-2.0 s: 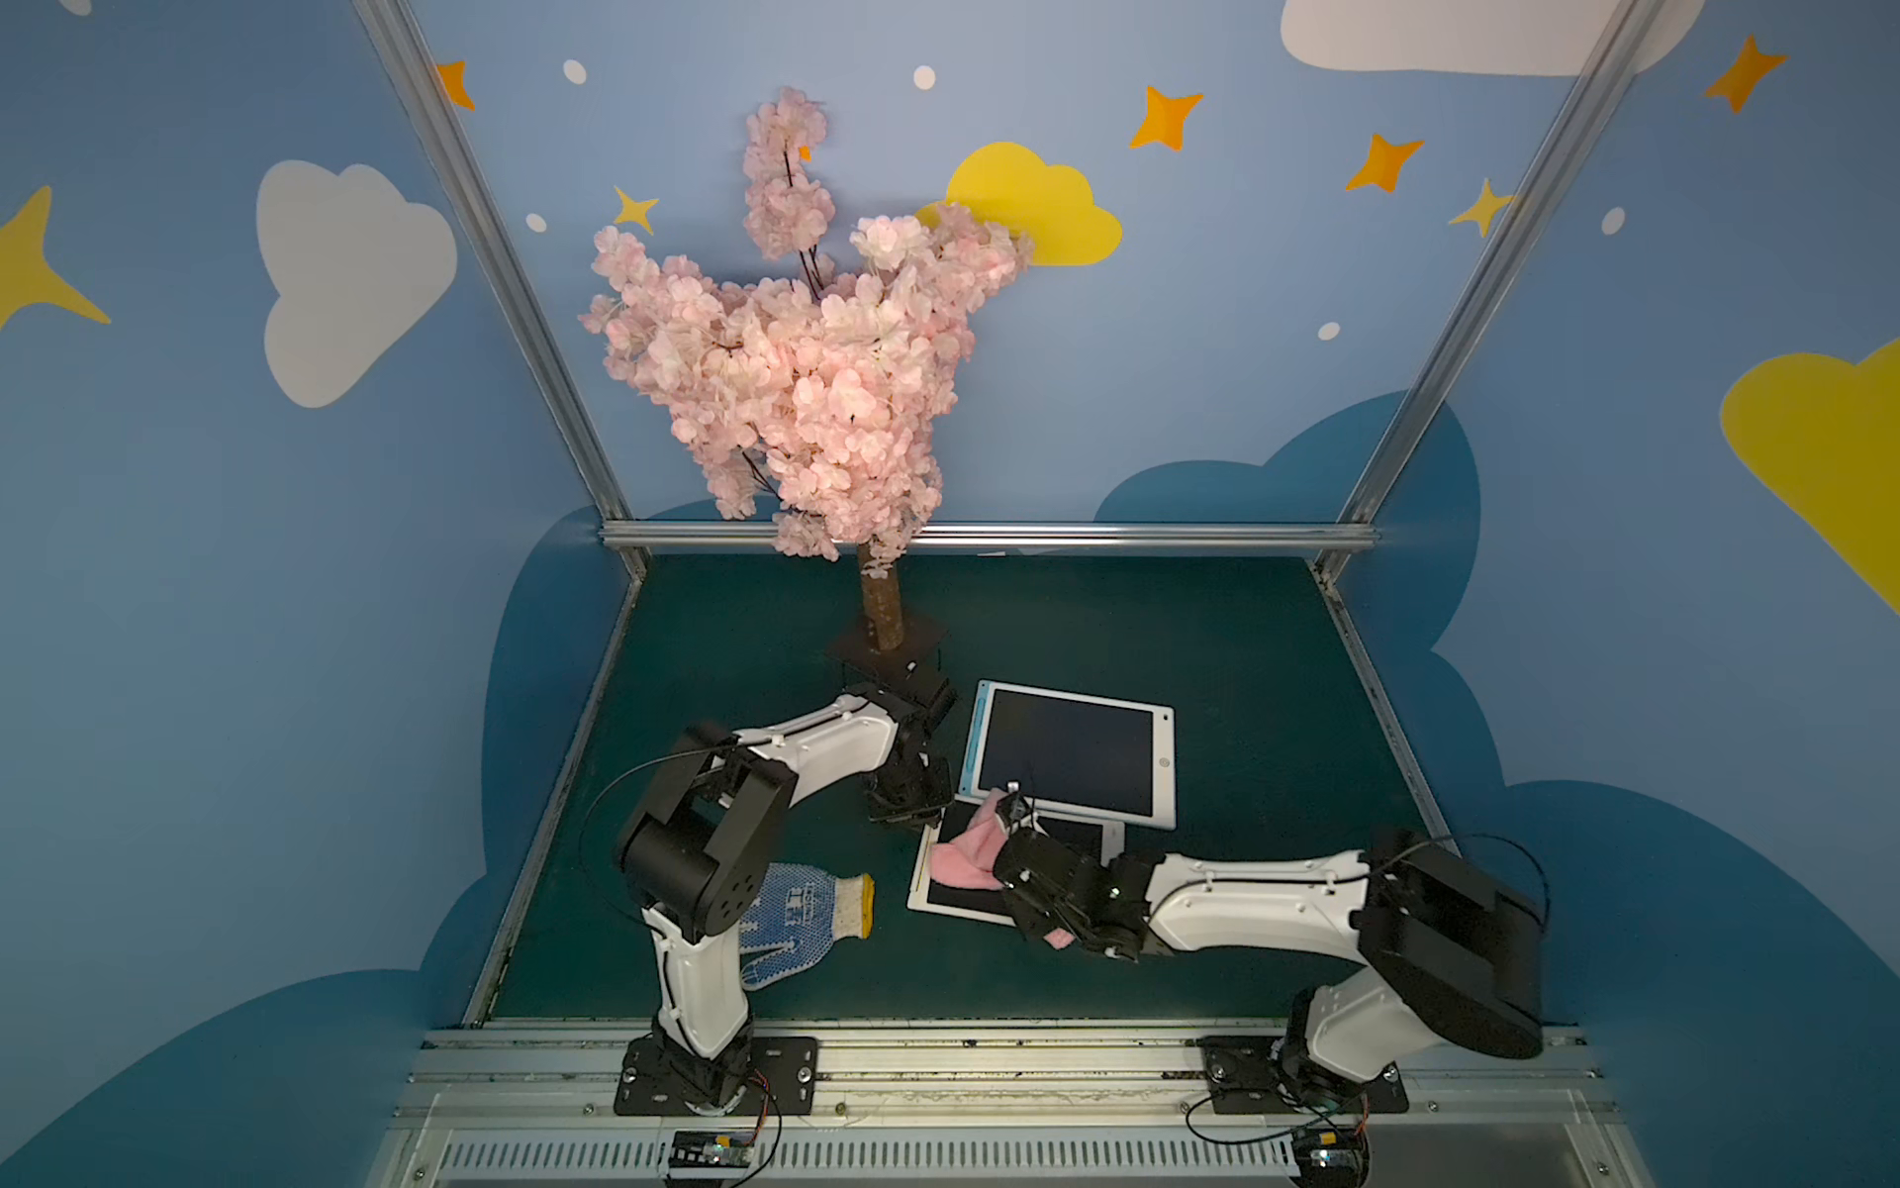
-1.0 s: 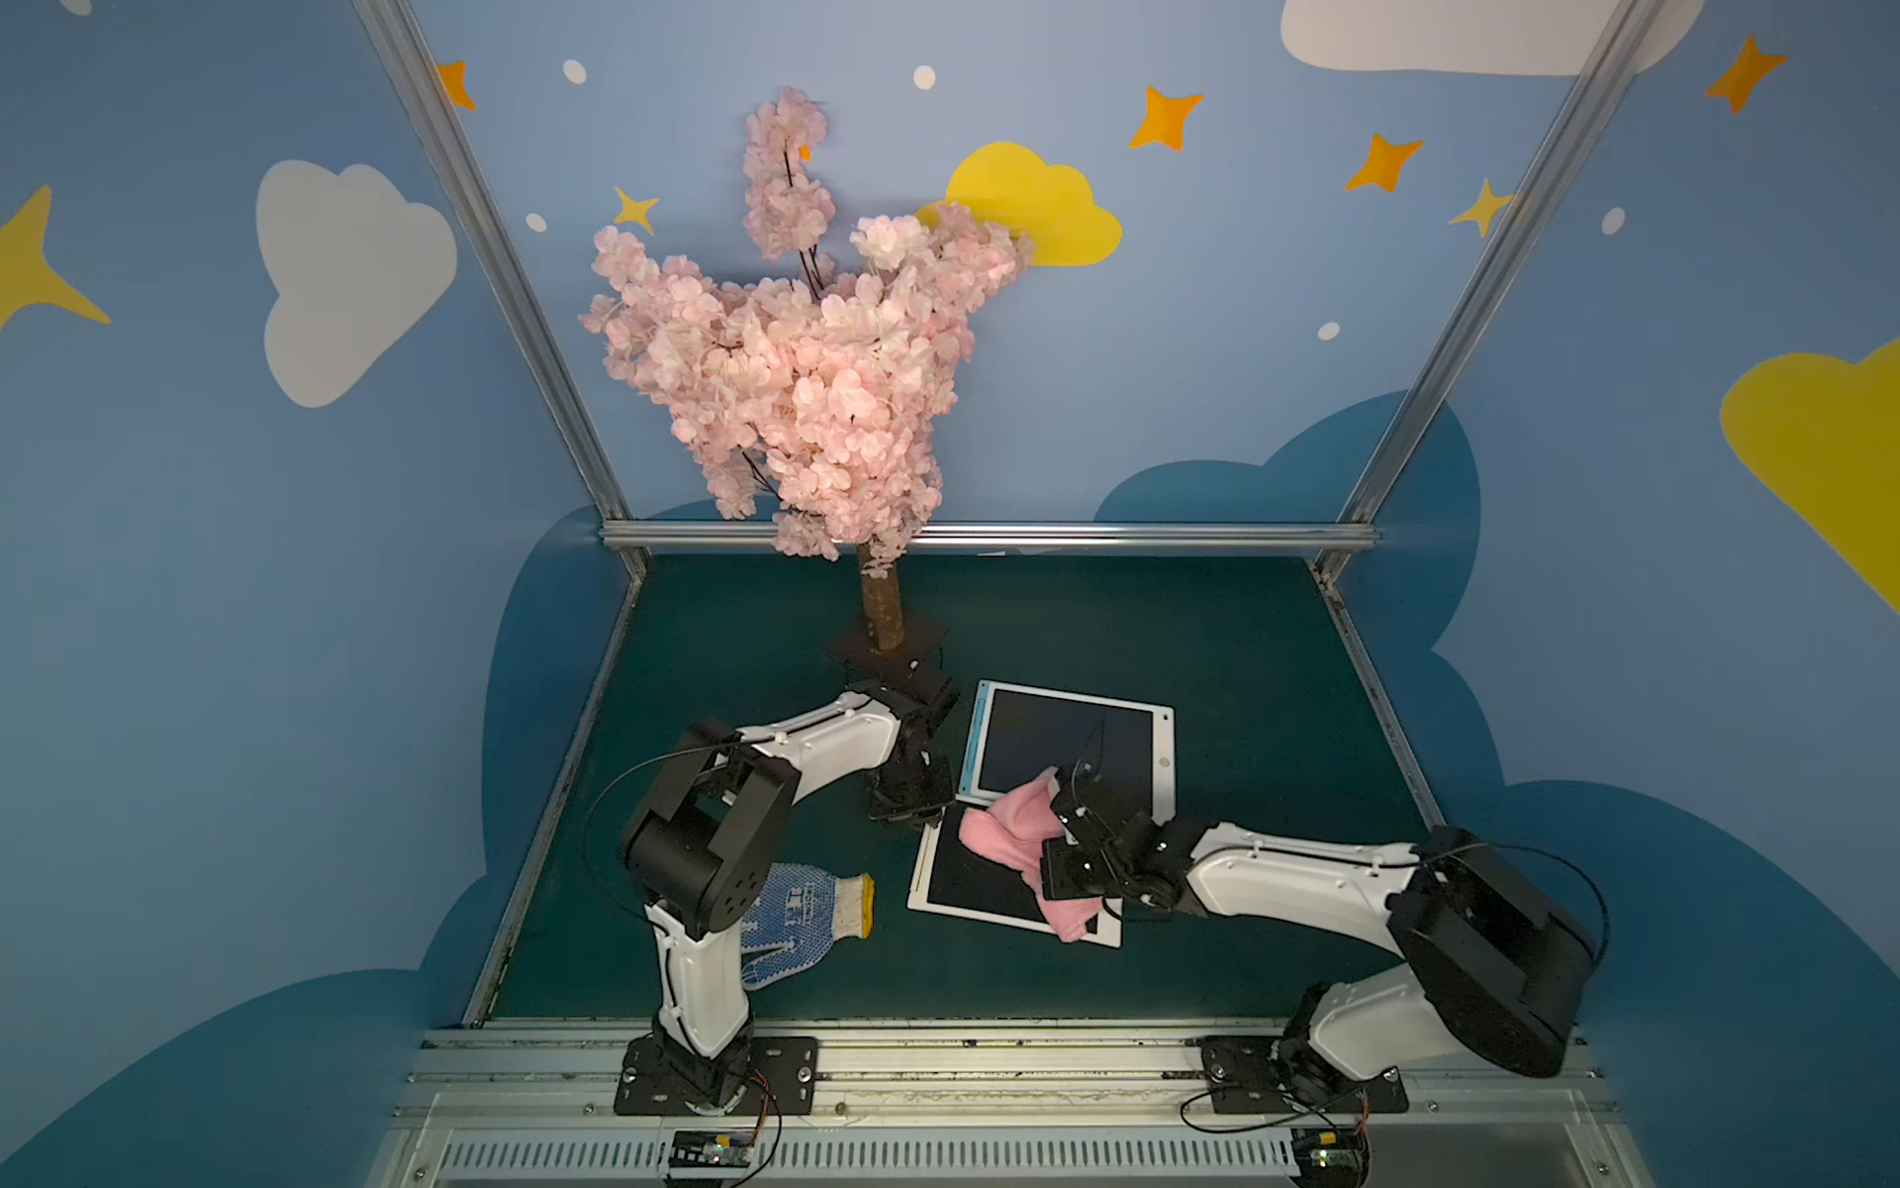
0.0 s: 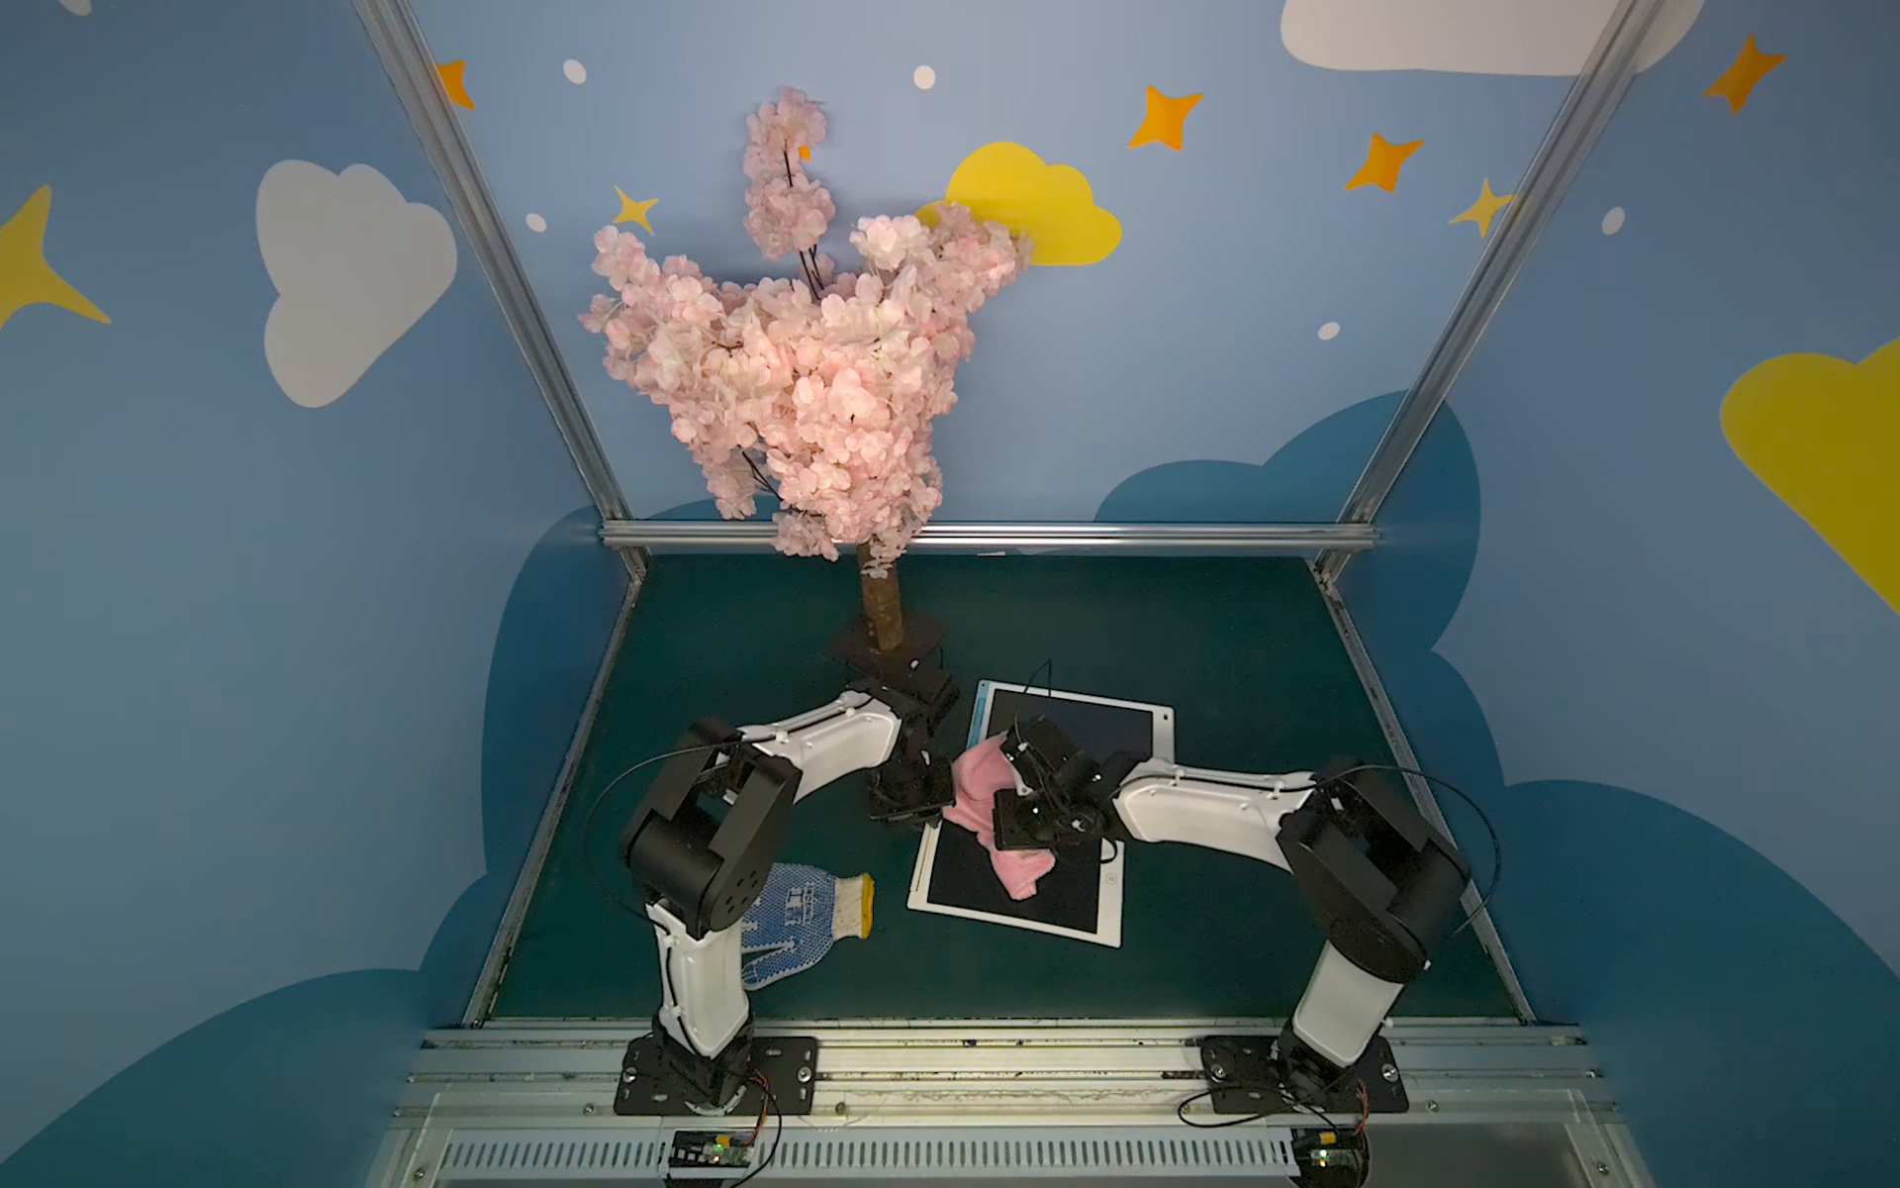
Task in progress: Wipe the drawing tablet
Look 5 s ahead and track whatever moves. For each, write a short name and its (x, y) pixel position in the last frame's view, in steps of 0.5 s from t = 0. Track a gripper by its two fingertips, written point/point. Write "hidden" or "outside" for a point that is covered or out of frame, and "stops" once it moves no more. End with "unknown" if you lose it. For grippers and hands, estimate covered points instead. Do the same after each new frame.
pink cloth: (997, 811) (1098, 826) (1021, 849) (1051, 880) (1041, 883) (1108, 849) (1095, 815) (1101, 840) (1113, 858) (1113, 852) (1110, 829)
robot's right gripper: (1003, 827)/(1004, 827) (1106, 844)/(1107, 844) (1036, 867)/(1036, 867) (1076, 917)/(1077, 917) (1057, 918)/(1058, 918) (1129, 856)/(1130, 856) (1100, 866)/(1101, 866) (1120, 864)/(1121, 864) (1130, 870)/(1131, 870) (1125, 872)/(1126, 872) (1122, 848)/(1123, 848)

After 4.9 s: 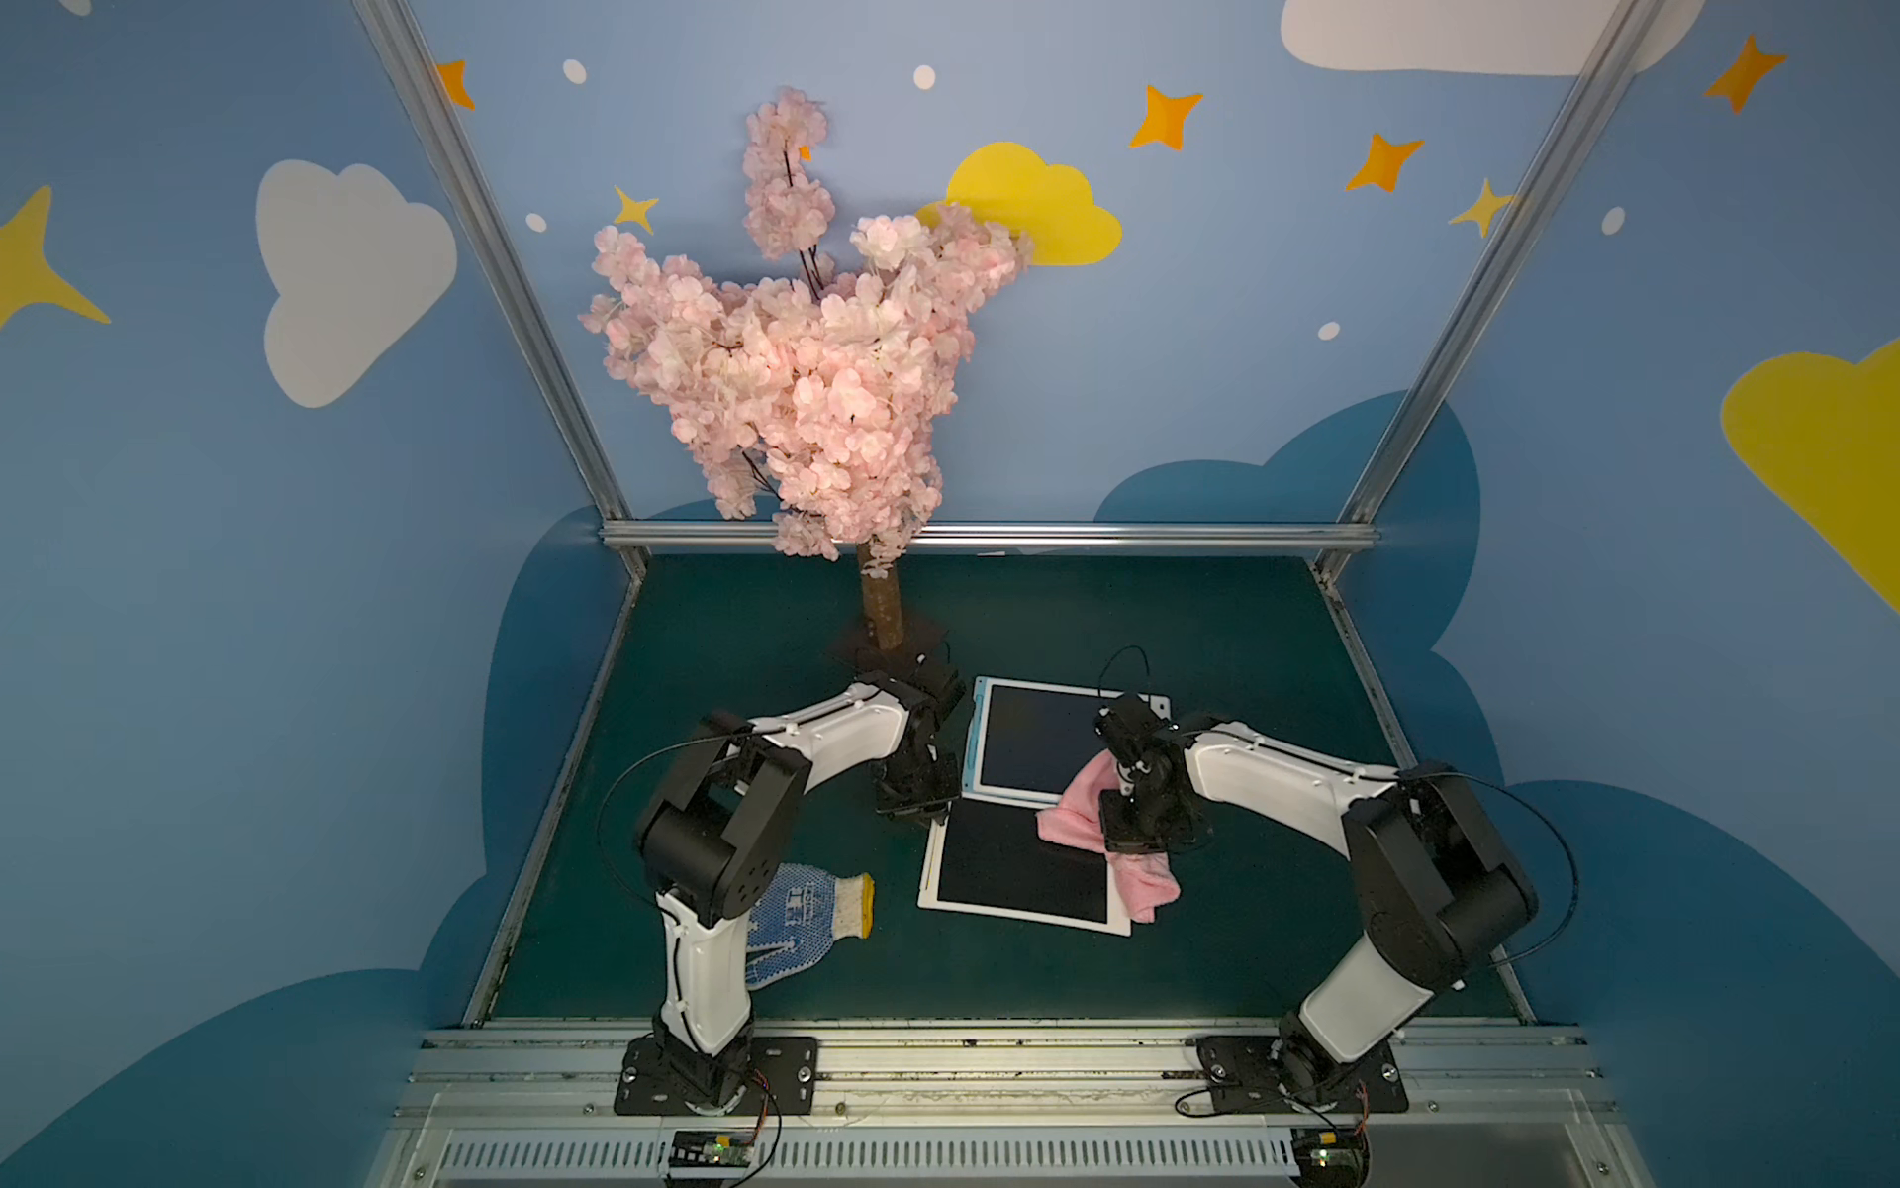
pink cloth: (1110, 829) (1108, 835) (1106, 841) (1104, 846) (1094, 867) (1084, 888) (1092, 827) (1079, 855) (1061, 882) (1107, 874) (1097, 797)
robot's right gripper: (1124, 847)/(1125, 847) (1117, 859)/(1118, 859) (1118, 867)/(1119, 867) (1121, 860)/(1122, 860) (1120, 846)/(1121, 846) (1102, 902)/(1102, 902) (1109, 837)/(1110, 837) (1108, 858)/(1109, 858) (1028, 882)/(1029, 882) (1135, 896)/(1136, 896) (1102, 811)/(1103, 811)

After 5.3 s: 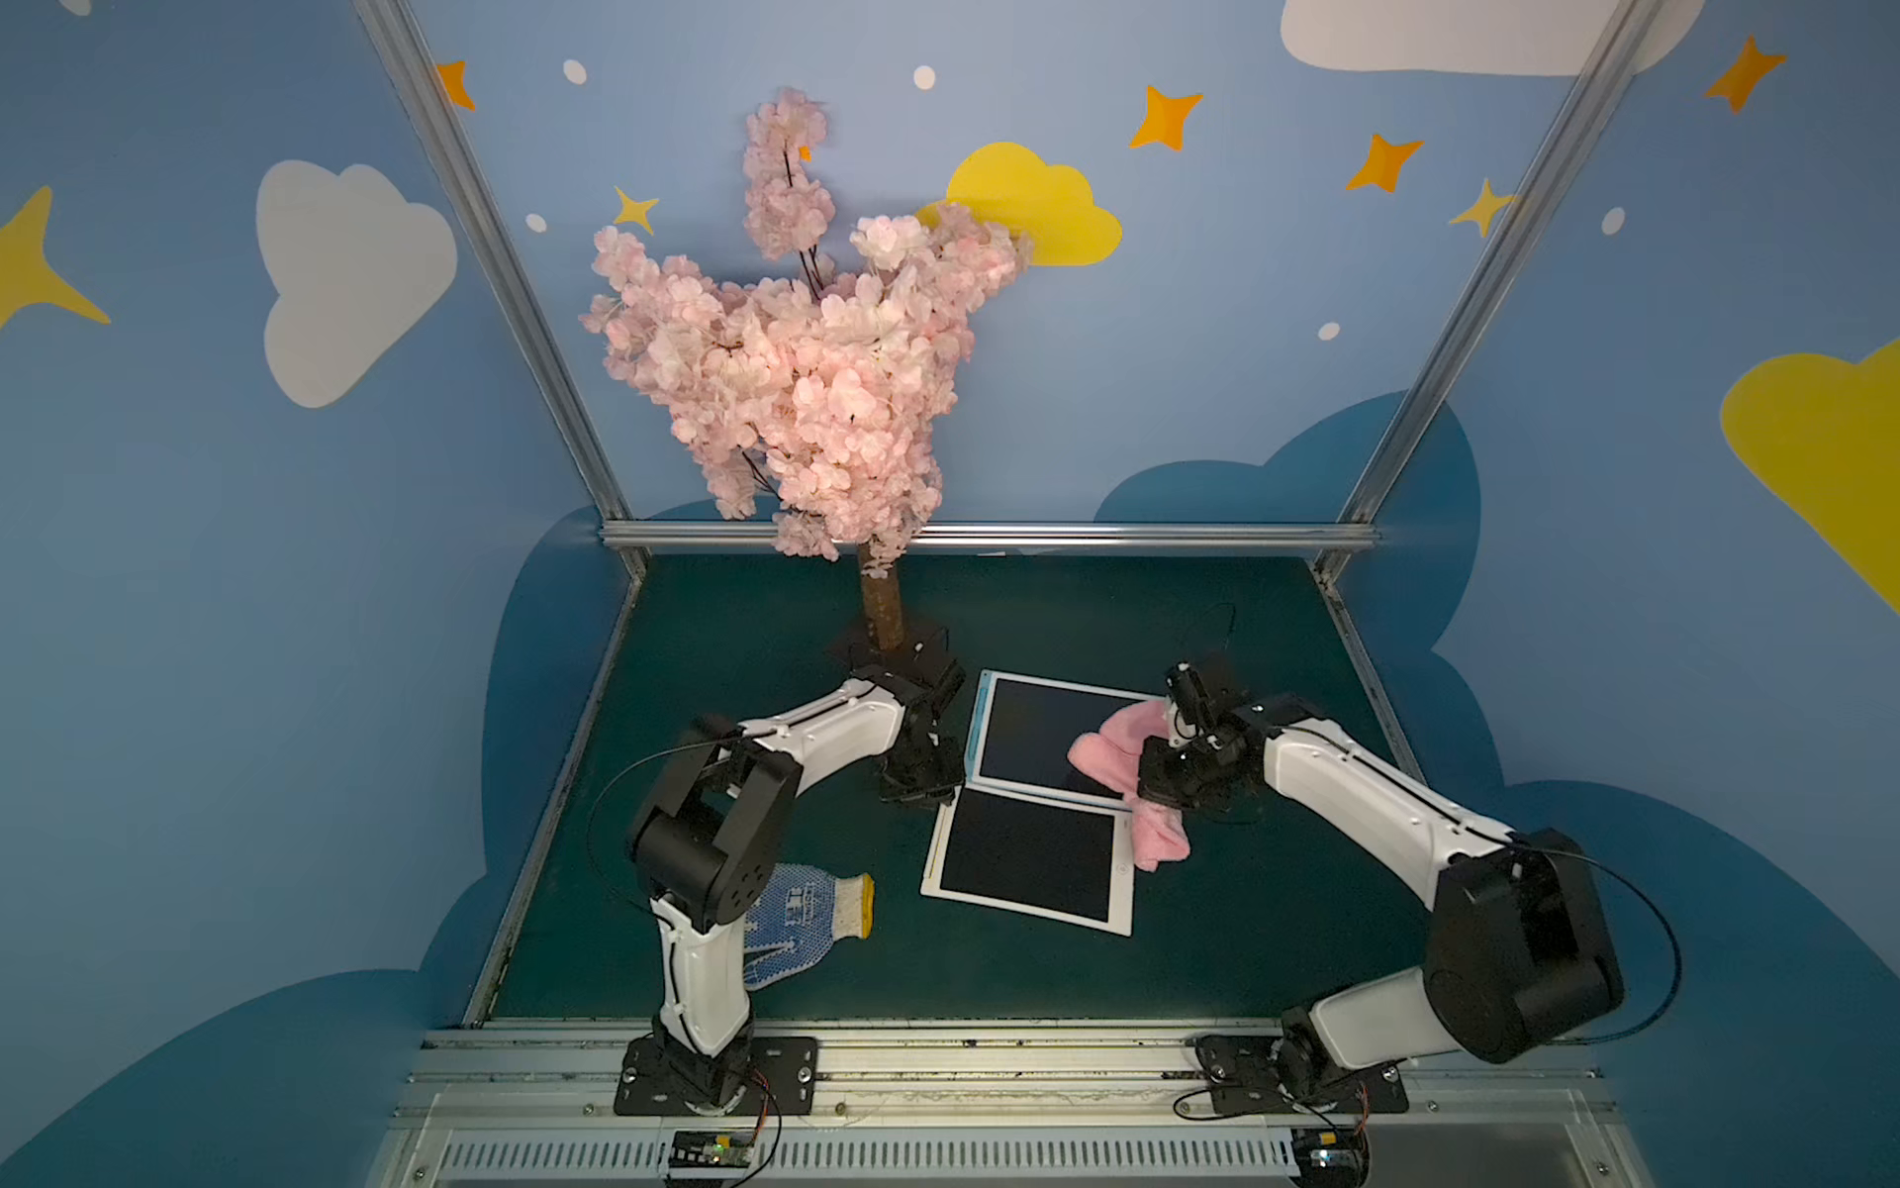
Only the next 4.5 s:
pink cloth: (1134, 775) (1205, 781) (1243, 814) (1252, 846) (1257, 833) (1258, 806) (1256, 787) (1251, 775) stops
robot's left gripper: (936, 801)/(950, 799) (905, 758)/(921, 752) (868, 779)/(886, 769) (856, 778)/(881, 764) (819, 772)/(885, 738) (732, 755)/(807, 726) (703, 739)/(776, 728) (709, 736)/(780, 725) stops
robot's right gripper: (1144, 792)/(1145, 792) (1237, 788)/(1238, 788) (1245, 825)/(1246, 826) (1231, 836)/(1289, 879) (1276, 754)/(1341, 795) (1266, 742)/(1335, 765) (1236, 719)/(1301, 730) stops

